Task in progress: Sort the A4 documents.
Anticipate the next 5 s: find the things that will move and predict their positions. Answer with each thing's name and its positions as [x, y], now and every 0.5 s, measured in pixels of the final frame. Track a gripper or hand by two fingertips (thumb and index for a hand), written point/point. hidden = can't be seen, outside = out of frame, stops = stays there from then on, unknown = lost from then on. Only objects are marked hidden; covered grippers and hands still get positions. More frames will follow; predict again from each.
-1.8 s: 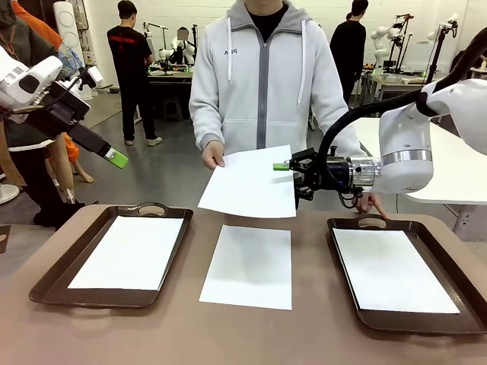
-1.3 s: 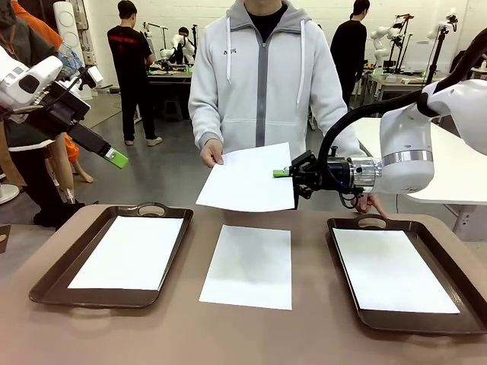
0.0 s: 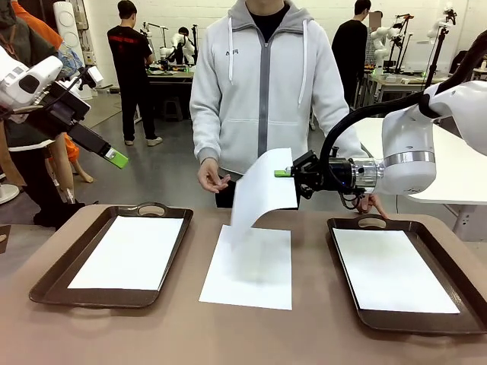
white A4 sheet: [259, 188] [266, 191] [297, 198] [328, 206] [358, 215] [370, 237] [381, 252] [388, 257] [392, 260] [397, 265] [399, 266]
hand on the left: [220, 183]/[217, 192] [206, 203]/[202, 207] [208, 203]/[203, 207] stops
robot's right gripper: [276, 174]/[276, 174] [276, 174]/[276, 174] [276, 174]/[276, 174] [319, 180]/[319, 180] [370, 195]/[370, 195] [390, 222]/[390, 222] [397, 235]/[397, 235] [406, 246]/[406, 245] [407, 247]/[407, 247] [414, 253]/[414, 253] [416, 257]/[413, 248]

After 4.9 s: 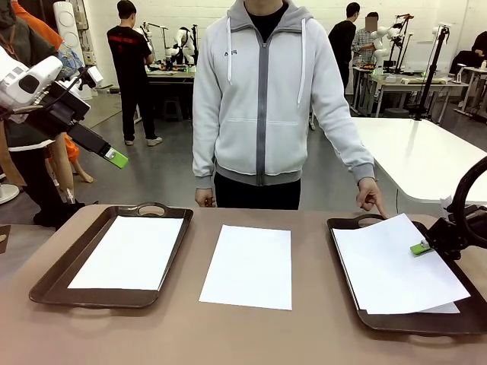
white A4 sheet: [398, 265] [403, 268] [408, 270] stops
hand on the right: [361, 205]/[387, 218] [361, 205]/[386, 218] [361, 205]/[386, 218] [362, 205]/[386, 218] [355, 200]/[374, 212] [320, 185]/[322, 192] [301, 199]/[303, 203] stops
robot's right gripper: [415, 256]/[413, 249] [425, 261]/[418, 248] [443, 264]/[425, 244] [448, 261]/[427, 243] [454, 256]/[431, 240] [456, 254]/[433, 239] [456, 254]/[433, 239] [456, 254]/[433, 239] [456, 254]/[433, 239] [456, 254]/[433, 239] [452, 247]/[432, 236]

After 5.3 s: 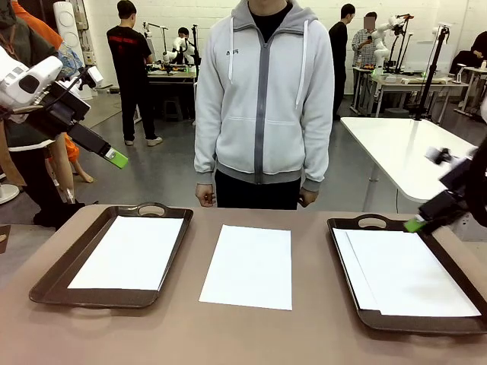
white A4 sheet: [251, 266] [251, 266] [251, 266] [251, 266] [251, 266] [251, 266] [251, 266] [251, 266] [254, 255] [256, 217] [263, 178]
hand on the left: [210, 201]/[205, 206] [211, 201]/[206, 207] [211, 202]/[206, 207] [211, 202]/[206, 207] [211, 199]/[207, 204] [210, 194]/[208, 199] [213, 202]/[210, 212] [222, 218]/[217, 228] [226, 216]/[222, 221] [224, 195]/[220, 198] [229, 169]/[228, 176]
hand on the right: [300, 201]/[303, 206] [300, 201]/[304, 207] [301, 201]/[304, 207] [301, 201]/[305, 207] [301, 199]/[304, 205] [300, 194]/[302, 201] [297, 203]/[301, 216] [291, 215]/[300, 235] [289, 213]/[295, 233] [289, 191]/[290, 208] [289, 169]/[291, 178]
robot's right gripper: [417, 230]/[403, 227] [361, 174]/[356, 179] [348, 161]/[345, 164] [348, 158]/[345, 157] stops

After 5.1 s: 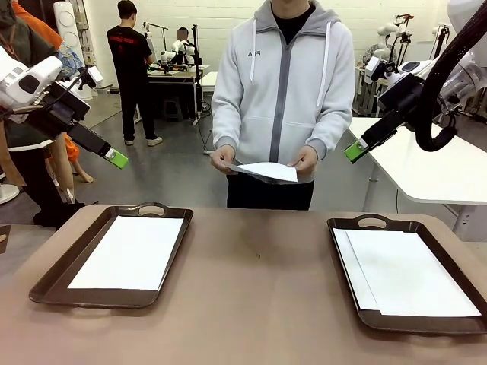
white A4 sheet: [264, 170] [261, 165] [263, 160] [263, 158] [263, 158] [262, 156] [261, 155] stops
hand on the left: [230, 163]/[230, 171] [229, 158]/[233, 170] [230, 154]/[237, 167] [229, 154]/[237, 167] [214, 162]/[216, 175] [189, 176]/[180, 189] [164, 190]/[144, 202] [158, 194]/[136, 205] stops
hand on the right: [288, 165]/[291, 173] [289, 161]/[295, 171] [287, 161]/[286, 167] [291, 158]/[281, 166] [291, 156]/[284, 166] [291, 156]/[290, 165] [291, 156]/[296, 165] [288, 156]/[295, 163] [284, 154]/[293, 161] [284, 152]/[293, 159] [284, 150]/[293, 158]
robot's left gripper: [124, 163]/[119, 160] [124, 163]/[119, 160] [124, 163]/[119, 160] [124, 163]/[119, 160] [124, 163]/[119, 160] [124, 163]/[119, 160] [124, 163]/[119, 160] [124, 163]/[119, 160] [124, 163]/[119, 160] [128, 157]/[120, 161] [162, 142]/[149, 158]

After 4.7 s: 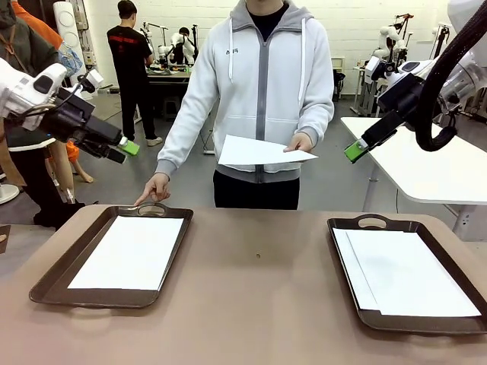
white A4 sheet: [260, 152] [261, 152] [257, 152] [255, 153] [254, 156] [255, 157] [256, 157] [257, 158] [257, 158] [257, 160] [256, 164]
robot's left gripper: [139, 149]/[127, 159] [178, 138]/[166, 157] [205, 129]/[196, 155] [223, 131]/[216, 159] [231, 129]/[226, 158] [237, 134]/[232, 165] [238, 136]/[234, 166] [242, 140]/[240, 159] [242, 149]/[242, 152] stops

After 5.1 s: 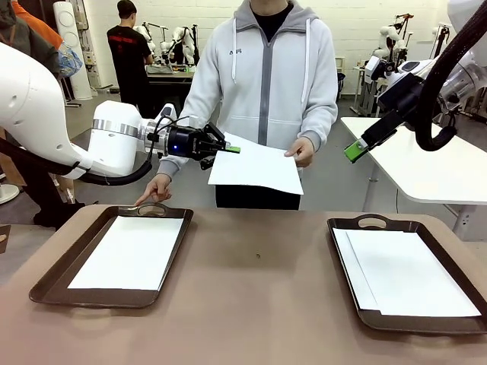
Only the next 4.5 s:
white A4 sheet: [256, 165] [255, 168] [251, 170] [234, 173] [197, 191] [175, 208] [158, 224] [140, 241] [136, 245] [135, 247]
hand on the right: [285, 155]/[295, 161] [286, 158]/[293, 164] [286, 169]/[289, 174] [284, 199]/[291, 201] [295, 201]/[298, 203] stops
robot's left gripper: [239, 150]/[239, 151] [239, 150]/[239, 151] [239, 150]/[239, 151] [236, 154]/[236, 154] [196, 166]/[196, 166] [162, 188]/[162, 188] [149, 212]/[149, 212] [126, 224]/[125, 224] [122, 227]/[121, 227] [121, 230]/[120, 231]

